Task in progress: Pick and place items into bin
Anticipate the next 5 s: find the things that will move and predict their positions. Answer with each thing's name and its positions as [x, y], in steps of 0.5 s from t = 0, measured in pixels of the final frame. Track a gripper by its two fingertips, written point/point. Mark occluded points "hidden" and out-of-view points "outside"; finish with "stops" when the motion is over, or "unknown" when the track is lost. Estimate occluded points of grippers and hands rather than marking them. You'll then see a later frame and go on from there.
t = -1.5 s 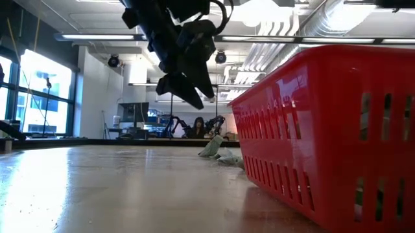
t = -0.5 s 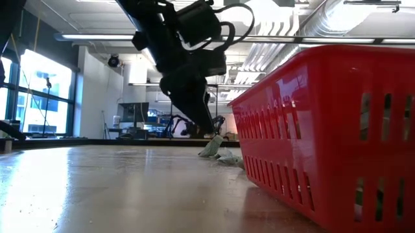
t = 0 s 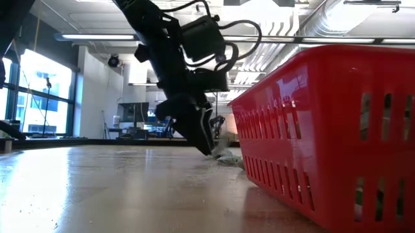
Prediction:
large crumpled paper: [219, 147] [222, 147] [225, 147] [226, 147] [229, 146] [232, 122] [261, 18] [313, 50] [319, 46] [323, 44] [323, 43]
robot's left gripper: [213, 149]/[209, 154] [218, 148]/[218, 148] [224, 128]/[227, 127] [229, 132]/[236, 130] [228, 154]/[233, 154] [234, 131]/[235, 131] [267, 33]/[267, 33] [320, 71]/[324, 62] outside [186, 12]/outside [163, 40]/[161, 12]
robot's right gripper: outside outside outside outside outside outside outside outside outside outside [297, 52]/[288, 63]

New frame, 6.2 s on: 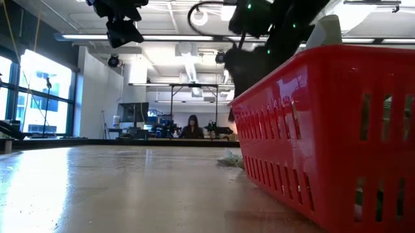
large crumpled paper: [324, 43] [324, 43] [324, 43] [324, 43] [324, 43] [320, 44] [305, 48] [290, 52] [289, 53] [292, 52] [294, 52]
crumpled paper scrap: [235, 156] [235, 156] [235, 155] hidden hidden hidden hidden [379, 113] stops
robot's left gripper: [142, 42]/[140, 20] [143, 43]/[141, 22] [143, 43]/[141, 22] [143, 43]/[141, 22] [156, 49]/[154, 28] [159, 81]/[162, 61] [159, 81]/[162, 61] [158, 82]/[160, 62] [157, 84]/[160, 65] [186, 55]/[178, 31] [219, 111]/[205, 113]
robot's right gripper: [230, 128]/[237, 133] [231, 159]/[239, 160] [232, 178]/[239, 177] [250, 123]/[250, 123] [396, 91]/[394, 92] outside outside/[364, 79] outside/[359, 142] outside/[373, 158] [357, 81]/[322, 96] outside/[414, 76]

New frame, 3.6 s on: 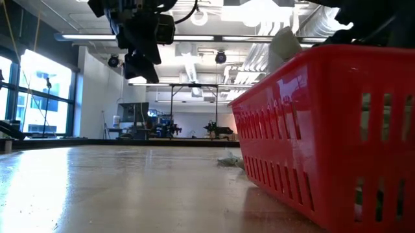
large crumpled paper: [287, 53] [289, 53] [292, 52] stops
pale crumpled paper wad: [229, 160] [229, 160] [229, 160] [229, 160] [228, 159] [223, 148] [261, 58] [356, 17] hidden hidden hidden
robot's left gripper: [156, 82]/[159, 63] [157, 83]/[160, 65] [197, 55]/[186, 34] [228, 110]/[213, 113] [247, 146]/[226, 157] [222, 159]/[216, 161] [286, 26]/[286, 26] outside [337, 25]/outside [194, 25]/outside [142, 25]/outside
robot's right gripper: [398, 127]/[346, 143] [407, 95]/[346, 123] [366, 60]/[334, 83] outside outside outside [411, 60]/[406, 59] outside outside [345, 84]/[345, 89] [250, 53]/[242, 63]

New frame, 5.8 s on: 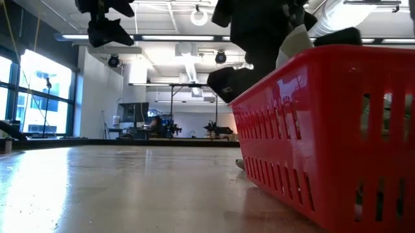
beige crumpled paper: [246, 164] [246, 164] [249, 114] [253, 63] hidden hidden hidden hidden hidden hidden hidden
robot's left gripper: [133, 44]/[134, 15] [133, 44]/[134, 15] [133, 44]/[133, 15] [134, 43]/[133, 14] [133, 43]/[133, 15] [131, 42]/[133, 11] [142, 4]/outside outside [93, 19]/outside [89, 52]/[67, 22] [87, 58]/[65, 29]
robot's right gripper: [278, 145]/[250, 146] [259, 167]/[231, 163] [260, 190]/[247, 187] [237, 98]/[237, 98] [362, 59]/[362, 59] [411, 64]/[375, 80] [371, 28]/[353, 46] [362, 13]/[354, 29] [363, 1]/[352, 16] [357, 66]/[348, 73] [360, 76]/[351, 82]

